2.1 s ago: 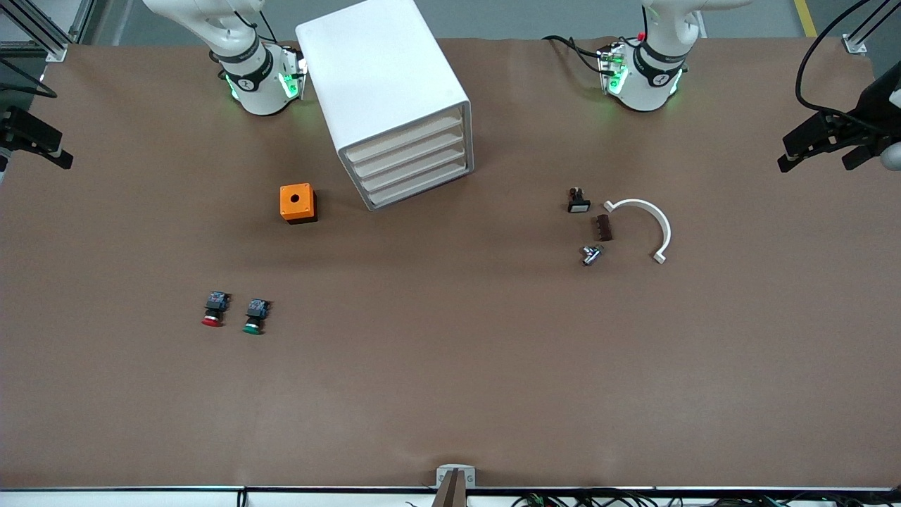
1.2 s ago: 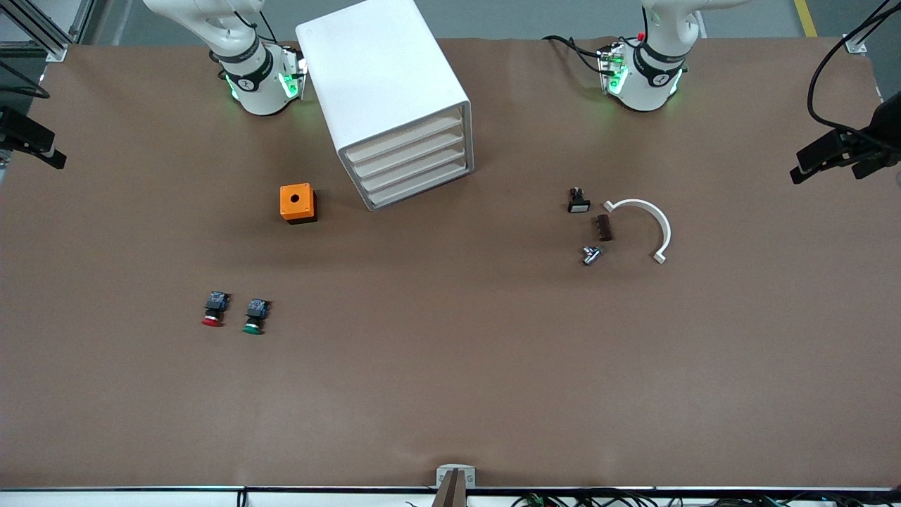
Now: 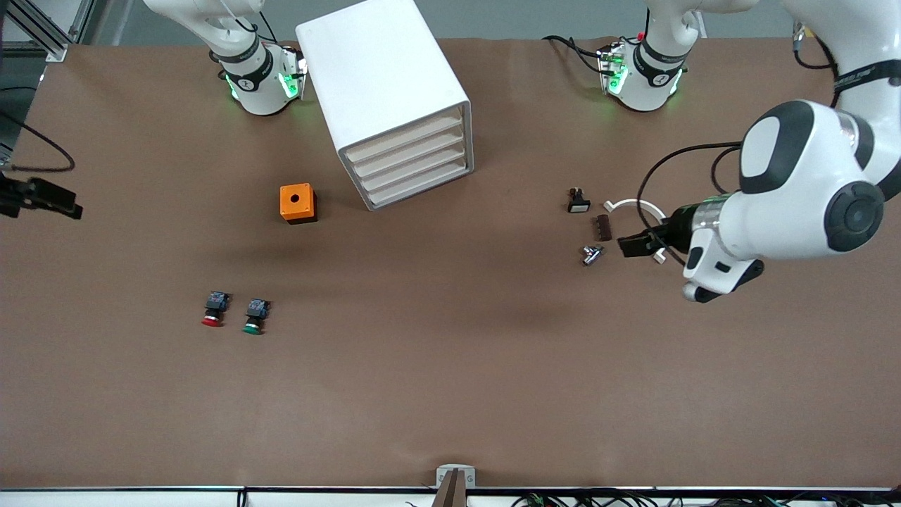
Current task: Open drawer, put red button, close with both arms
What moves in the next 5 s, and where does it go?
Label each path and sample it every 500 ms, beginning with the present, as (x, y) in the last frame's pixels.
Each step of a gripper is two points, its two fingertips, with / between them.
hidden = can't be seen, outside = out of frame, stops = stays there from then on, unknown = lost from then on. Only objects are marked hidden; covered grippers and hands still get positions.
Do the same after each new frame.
white cabinet drawer: (386, 96) (386, 96) (386, 96) (386, 96) (386, 96) (386, 96) (386, 96) (386, 96) (386, 98) (392, 110) (404, 138)
robot's left gripper: (622, 243)/(662, 225) (532, 246)/(557, 209) (492, 243)/(505, 203) (481, 227)/(487, 195) (459, 197)/(462, 177) (447, 185)/(448, 171) (439, 171)/(439, 159) (431, 153)/(430, 142) (425, 139)/(425, 134) (427, 140)/(426, 138) (439, 162)/(438, 160)
robot's right gripper: (20, 212)/(78, 214) (51, 267)/(101, 270) (119, 306)/(161, 310) (166, 320)/(203, 324) (184, 314)/(219, 319) (196, 306)/(230, 311) stops

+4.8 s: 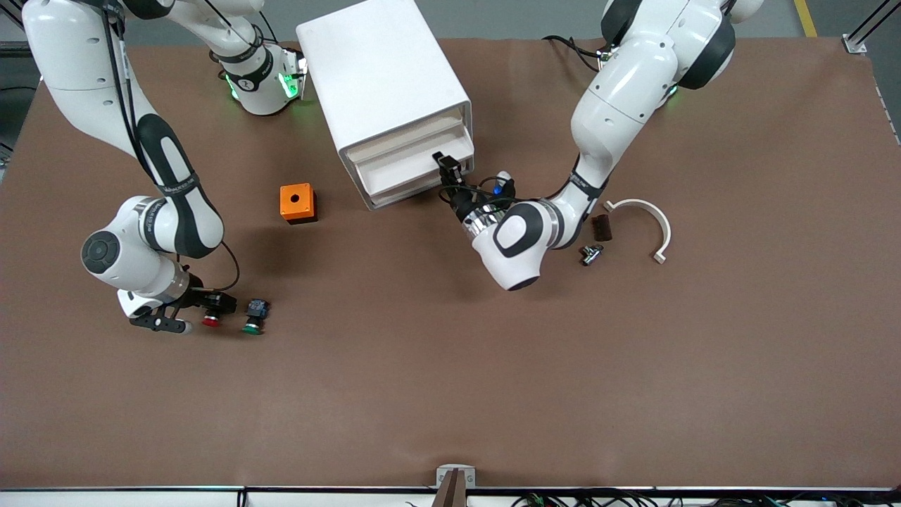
red push button: (214, 308) (214, 308) (214, 308) (211, 304) (235, 274) (292, 231) (344, 207) (386, 188) (413, 175) (428, 177) (433, 176)
white cabinet drawer: (401, 131) (411, 153) (419, 170) stops
robot's left gripper: (435, 155)/(434, 153) (445, 176)/(445, 174) (455, 193)/(455, 190) (456, 212)/(460, 192) (473, 251)/(488, 216) (486, 263)/(511, 230) (493, 281)/(521, 251) (490, 286)/(523, 260) (481, 287)/(513, 260) (474, 283)/(506, 256) (470, 283)/(502, 257)
robot's right gripper: (199, 303)/(231, 308) (204, 304)/(229, 308) (212, 304)/(226, 306) (207, 304)/(221, 308) (229, 265)/(243, 273) (296, 217)/(309, 228) (345, 196)/(357, 209) (391, 177)/(402, 190) (415, 166)/(425, 179) (432, 170)/(440, 183) (438, 168)/(447, 181)

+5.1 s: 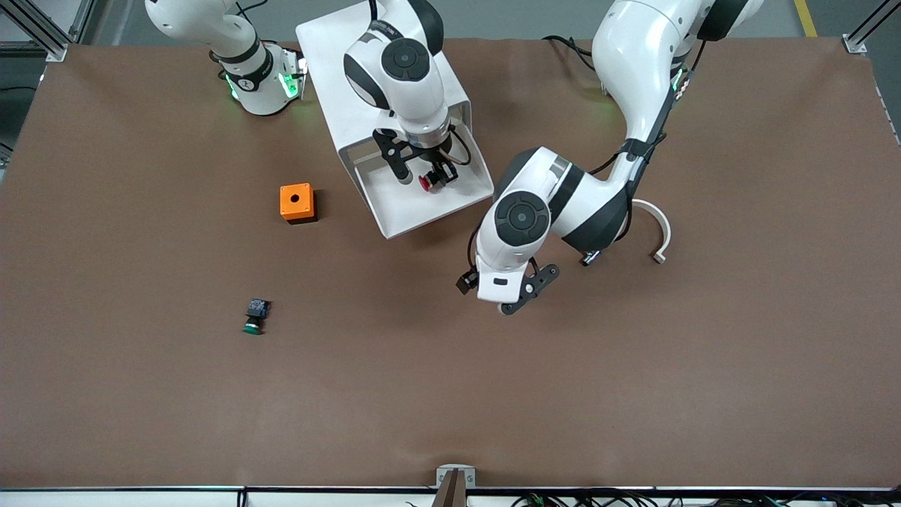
white cabinet drawer: (420, 170) (420, 170) (420, 170) (420, 170) (420, 170) (416, 166) (413, 162) (406, 148) (400, 133) (394, 117) (387, 100)
robot's left gripper: (470, 283)/(502, 257) (468, 279)/(500, 253) (459, 271)/(492, 247) (454, 267)/(487, 244) (452, 267)/(485, 244) (432, 243)/(466, 223) (418, 227)/(453, 209) (406, 210)/(442, 195) (396, 196)/(432, 182) (389, 187)/(424, 172) (383, 177)/(417, 161)
robot's right gripper: (439, 168)/(447, 181) (437, 159)/(453, 184) (435, 156)/(455, 186) (415, 168)/(439, 198) (348, 195)/(380, 223) (242, 195)/(283, 219) (173, 204)/(219, 219) (98, 207)/(149, 210) (72, 213)/(124, 211) (47, 217)/(101, 217) (22, 215)/(77, 216)

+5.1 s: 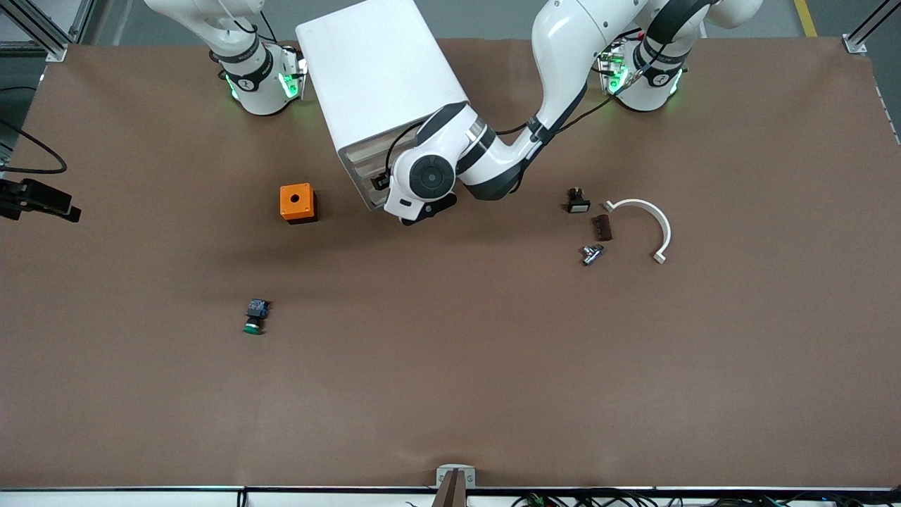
robot's left gripper: (383, 176)/(417, 160) (383, 177)/(417, 161) (402, 210)/(438, 191) (504, 235)/(545, 213) (649, 233)/(692, 216) (721, 223)/(764, 210) (765, 201)/(812, 193) (772, 178)/(818, 172) (743, 178)/(794, 175) (764, 176)/(818, 173) (775, 198)/(832, 195)
robot's right gripper: (21, 215)/(76, 216) (22, 221)/(77, 223) (24, 223)/(80, 224) (46, 219)/(102, 217) (32, 195)/(87, 195) (31, 193)/(87, 193) (31, 193)/(88, 192) (27, 189)/(85, 187) (24, 187)/(83, 186) (15, 186)/(73, 185) (5, 188)/(65, 186)

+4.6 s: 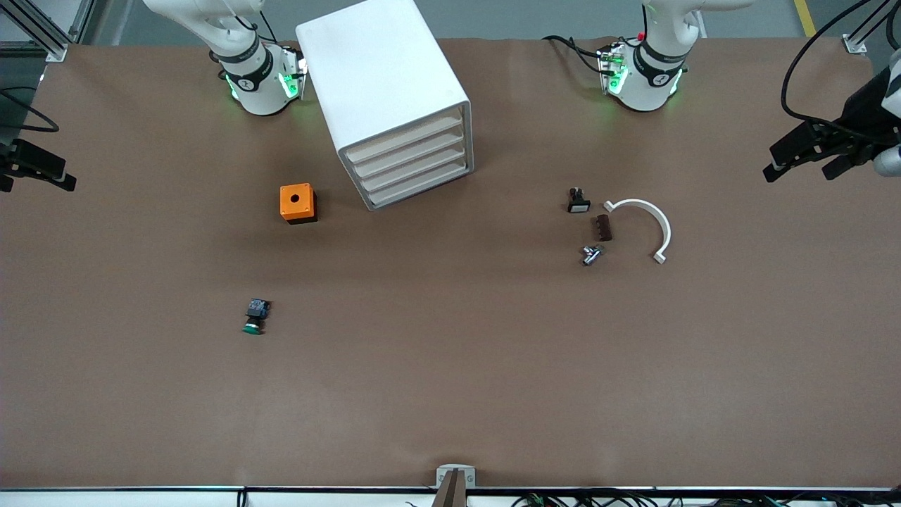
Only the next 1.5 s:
robot's left gripper: (766, 178)/(821, 175) (775, 198)/(832, 195) (774, 198)/(832, 195) (770, 192)/(827, 189)

